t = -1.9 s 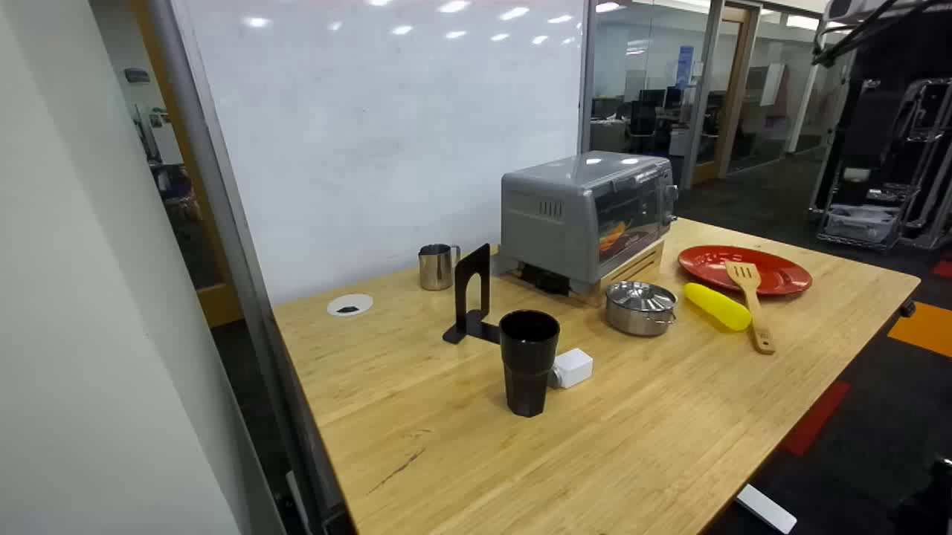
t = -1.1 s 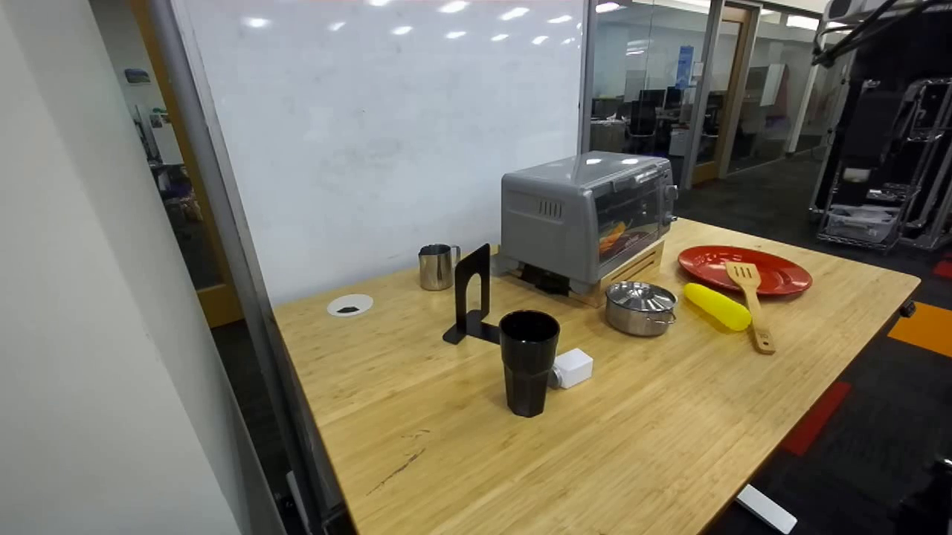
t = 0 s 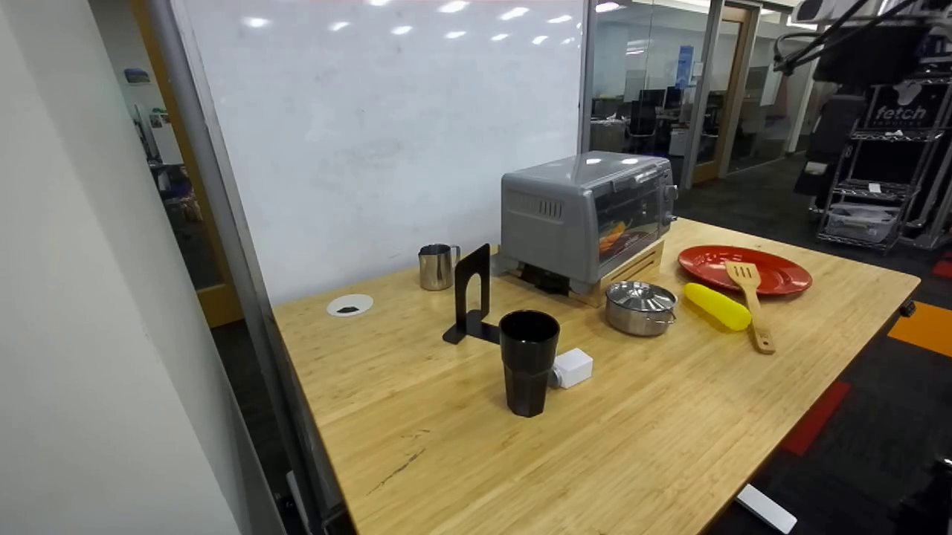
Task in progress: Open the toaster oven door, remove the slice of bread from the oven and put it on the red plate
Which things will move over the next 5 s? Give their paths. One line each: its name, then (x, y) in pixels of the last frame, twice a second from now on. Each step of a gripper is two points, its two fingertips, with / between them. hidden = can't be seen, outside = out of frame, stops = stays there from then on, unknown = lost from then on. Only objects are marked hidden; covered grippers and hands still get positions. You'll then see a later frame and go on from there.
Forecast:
gripper: (805, 177)/(798, 191) (739, 166)/(742, 194) (683, 152)/(682, 189) (688, 138)/(684, 176) (690, 139)/(686, 178) (696, 139)/(684, 174) (716, 145)/(686, 170) (706, 171)/(663, 181) (706, 156)/(655, 151) (708, 164)/(659, 153) (688, 173)/(643, 160)

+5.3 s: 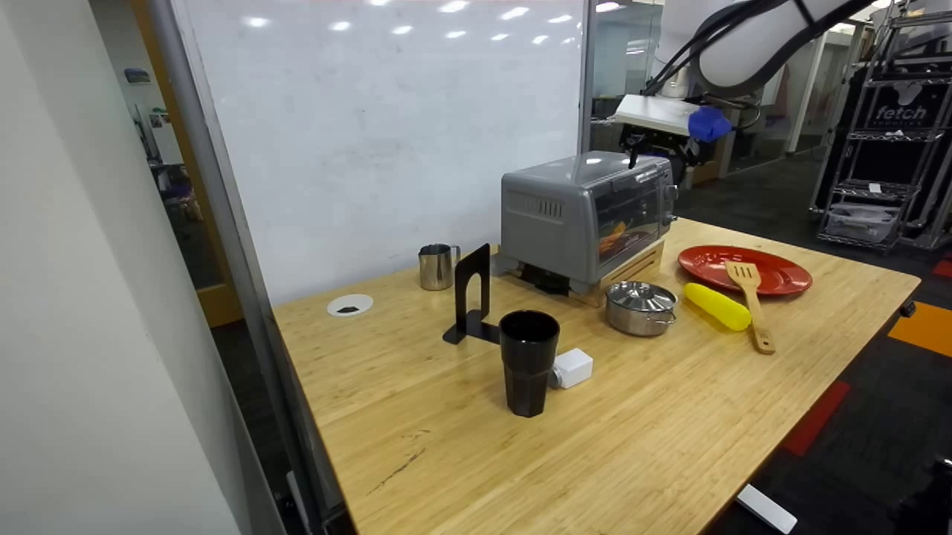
toaster oven glass door: (631, 218) (631, 218) (632, 218) (633, 219) (638, 223) (645, 227) (650, 231) (652, 233) (653, 234) (660, 240) (669, 261)
gripper: (681, 177)/(636, 165) (680, 183)/(635, 173) (692, 189)/(646, 181) (698, 188)/(650, 182) (714, 197)/(663, 193) (729, 207)/(677, 202) (740, 211)/(686, 207) (745, 211)/(691, 209) (750, 212)/(695, 211) (756, 215)/(700, 214) (793, 218)/(734, 222)

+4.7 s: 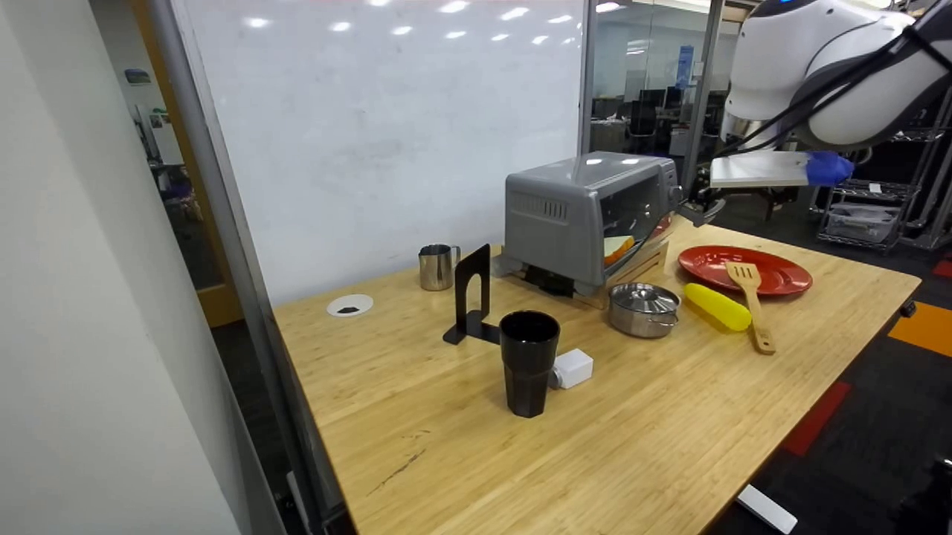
toaster oven glass door: (663, 242) (672, 271) stops
gripper: (762, 216)/(707, 216) (806, 212)/(745, 217) (801, 184)/(743, 190) (745, 186)/(699, 192) (743, 188)/(697, 194) (740, 227)/(694, 223) (717, 250)/(673, 239) (691, 238)/(649, 222) (681, 245)/(641, 229) (670, 252)/(631, 236) (650, 246)/(614, 226)

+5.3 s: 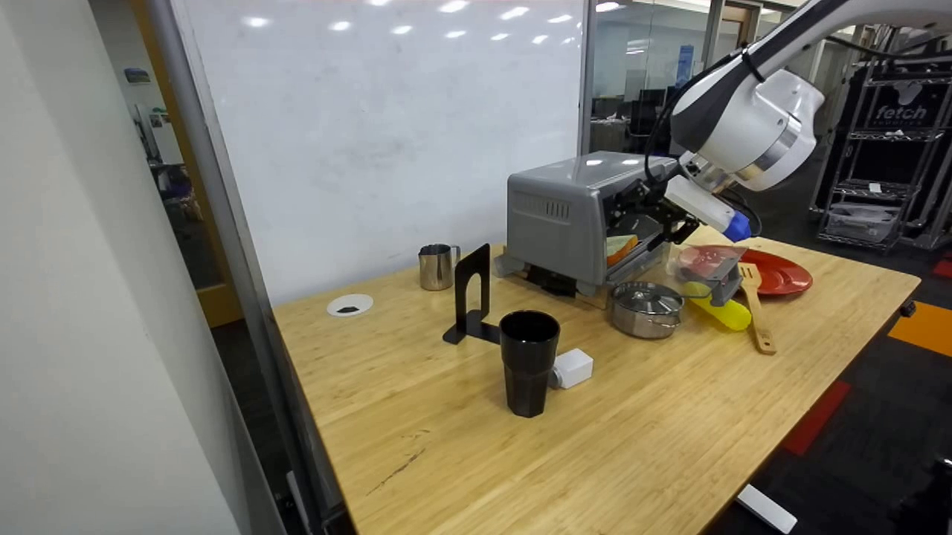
slice of bread: (613, 247) (613, 247) (613, 247) (613, 247) (613, 247) (611, 247) (614, 245) (629, 240) (651, 240) (684, 245) (708, 230)
gripper: (651, 245)/(616, 225) (659, 252)/(626, 233) (657, 252)/(624, 232) (652, 244)/(621, 225) (643, 245)/(625, 235) (634, 242)/(631, 240) (636, 238)/(634, 237) (653, 226)/(651, 225) (680, 226)/(678, 225) (716, 232)/(713, 231) (741, 219)/(739, 218)

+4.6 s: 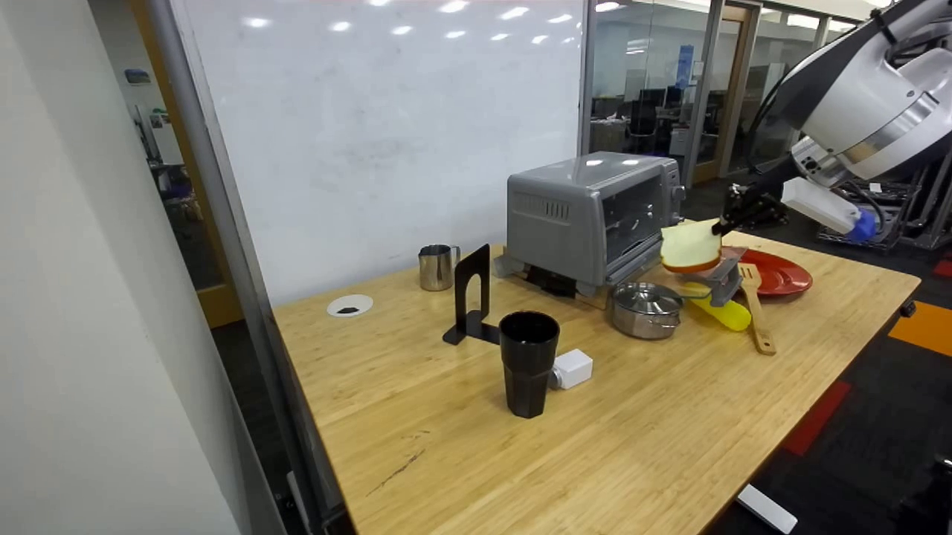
slice of bread: (690, 245) (713, 226) (743, 203) (771, 192) (779, 201) (770, 213) (757, 225) (749, 242) (741, 259) (742, 265) (744, 266)
gripper: (722, 231)/(719, 230) (746, 215)/(743, 214) (777, 192)/(775, 191) (822, 172)/(819, 171) (819, 188)/(816, 186) (817, 201)/(814, 200) (787, 218)/(784, 217) (769, 233)/(767, 232) (766, 245)/(762, 243) (787, 255)/(760, 242) (832, 232)/(780, 225)

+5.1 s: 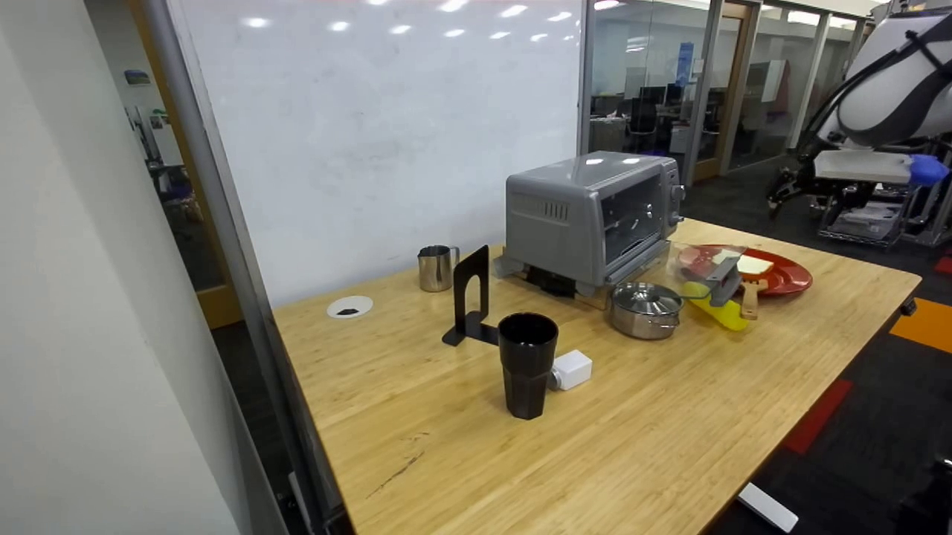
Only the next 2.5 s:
gripper: (830, 222)/(778, 217) (810, 193)/(763, 197) (834, 184)/(800, 196) (848, 186)/(819, 203) stops

